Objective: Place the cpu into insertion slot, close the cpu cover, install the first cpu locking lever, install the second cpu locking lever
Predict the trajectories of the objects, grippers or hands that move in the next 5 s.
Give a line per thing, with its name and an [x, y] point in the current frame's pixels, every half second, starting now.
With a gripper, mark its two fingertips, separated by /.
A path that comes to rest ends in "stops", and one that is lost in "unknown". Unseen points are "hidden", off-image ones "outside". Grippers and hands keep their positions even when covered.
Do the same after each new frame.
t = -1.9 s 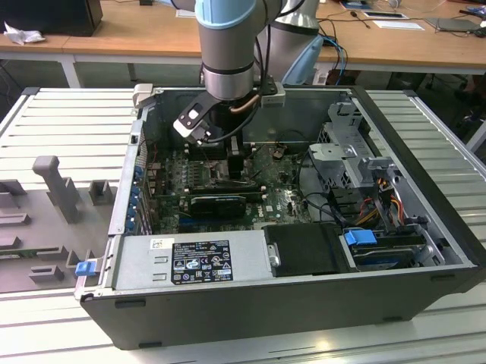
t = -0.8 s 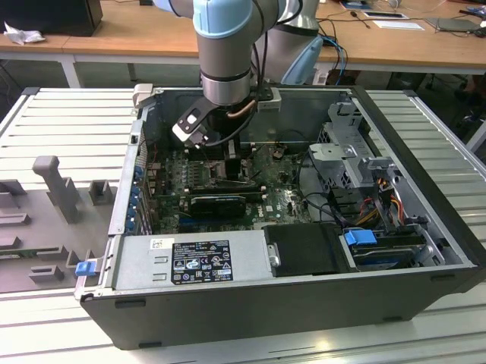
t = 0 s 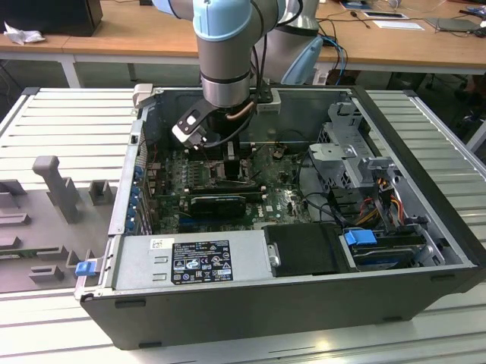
gripper: [232, 182]/[231, 166] [232, 182]/[231, 166] [232, 182]/[231, 165] [232, 182]/[231, 165] [232, 181]/[231, 166] [232, 180]/[231, 163] [232, 176]/[232, 166] [232, 172]/[232, 169] [232, 170]/[232, 170] stops

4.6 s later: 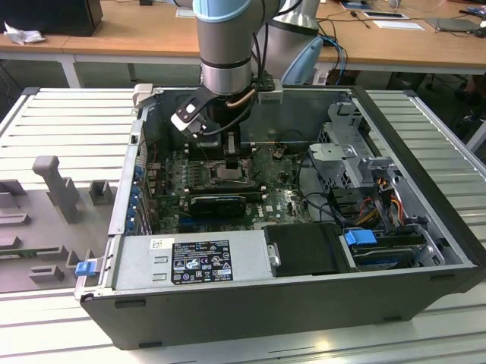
gripper: [232, 169]/[232, 169] [233, 168]/[233, 167] [234, 162]/[234, 162] [240, 162]/[240, 162] [240, 161]/[240, 161] stops

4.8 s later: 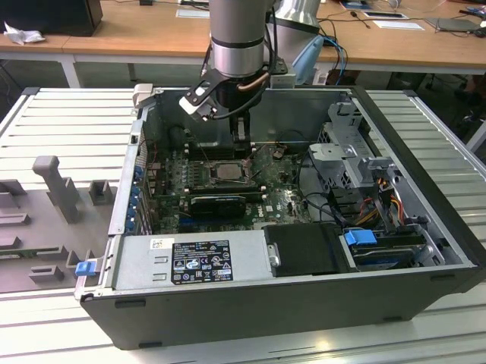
gripper: [240, 158]/[240, 158] [240, 156]/[240, 156] [241, 155]/[241, 155] [244, 155]/[244, 154] [248, 155]/[248, 155] [251, 152]/[251, 152] [260, 152]/[260, 152] [263, 152]/[263, 152] [269, 152]/[269, 151] [271, 151]/[271, 151] [279, 151]/[279, 151]

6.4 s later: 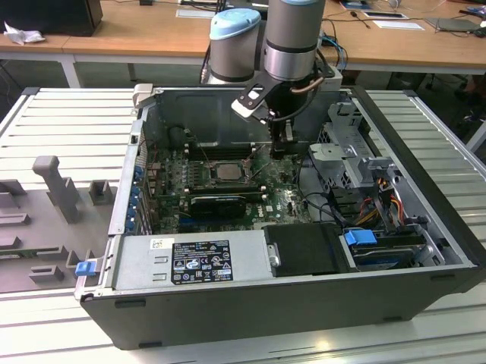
metal CPU socket cover: [257, 161] [255, 161] [252, 161] [249, 161] [247, 161] [238, 166] [230, 171] stops
gripper: [276, 159]/[275, 158] [273, 159]/[273, 158] [269, 158]/[269, 158] [264, 158]/[264, 158] [258, 158]/[258, 158] [250, 158]/[250, 158] [242, 161]/[242, 161] [237, 165]/[237, 165] [234, 165]/[234, 165] stops

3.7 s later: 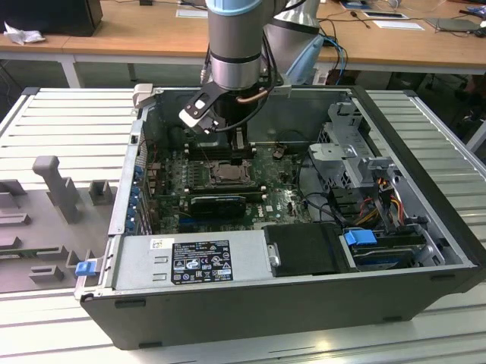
gripper: [236, 165]/[235, 165] [234, 165]/[234, 165] [233, 165]/[232, 165] [231, 165]/[231, 165] [232, 161]/[232, 161] [232, 152]/[232, 152] stops

